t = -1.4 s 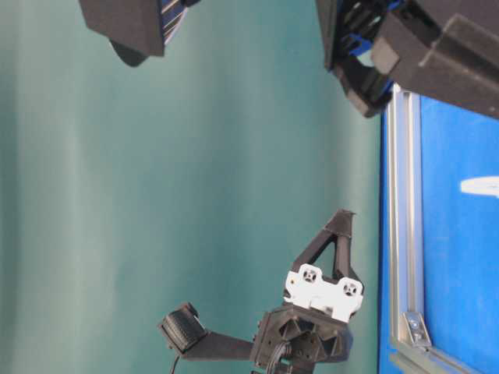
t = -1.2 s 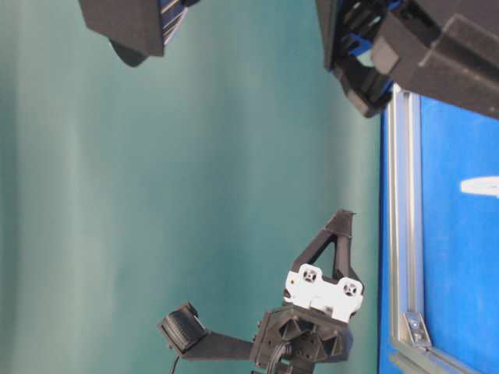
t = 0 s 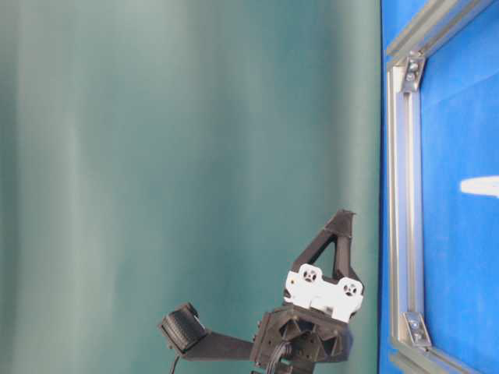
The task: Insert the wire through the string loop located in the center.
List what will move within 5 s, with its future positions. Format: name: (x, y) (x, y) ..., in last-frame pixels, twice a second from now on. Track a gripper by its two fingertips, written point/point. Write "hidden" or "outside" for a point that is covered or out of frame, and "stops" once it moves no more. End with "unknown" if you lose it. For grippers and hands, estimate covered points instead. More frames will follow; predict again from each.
black USB cable: hidden hidden (485, 103) (482, 105) (480, 106) (479, 107) (479, 108) (479, 108) (482, 117) (485, 156) (484, 170)
right gripper: outside outside (485, 42)/(476, 48) (481, 45)/(472, 51) (480, 46)/(470, 53) (479, 47)/(470, 53) (479, 48)/(470, 54) (479, 48)/(470, 54) (482, 56)/(473, 62) (492, 134)/(483, 140) (492, 162)/(483, 168)

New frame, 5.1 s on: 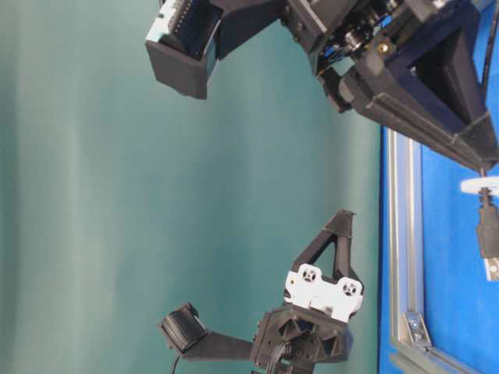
left gripper: (352, 213)/(349, 211) (378, 238)/(373, 236) (441, 261)/(430, 256) (436, 253)/(427, 249) (450, 259)/(420, 245) (474, 261)/(450, 242) (497, 263)/(481, 239) (497, 261)/(483, 238) (497, 260)/(483, 237) (497, 259)/(483, 237) (497, 255)/(484, 236)

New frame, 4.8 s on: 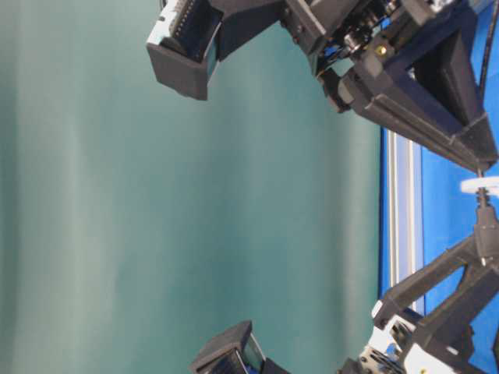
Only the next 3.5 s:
black USB cable: (481, 171) (480, 171) (479, 171) (477, 171) (477, 171) (475, 178) (466, 213) (482, 299)
left gripper: (497, 259)/(483, 237) (497, 248)/(487, 234) (497, 238)/(491, 232) (497, 238)/(491, 233) (497, 238)/(491, 233) (497, 251)/(490, 245) (493, 317)/(485, 311) outside
right gripper: (490, 164)/(480, 170) (490, 164)/(480, 170) (489, 165)/(480, 170) (487, 165)/(477, 171) (490, 161)/(476, 171) (497, 143)/(467, 167) stops

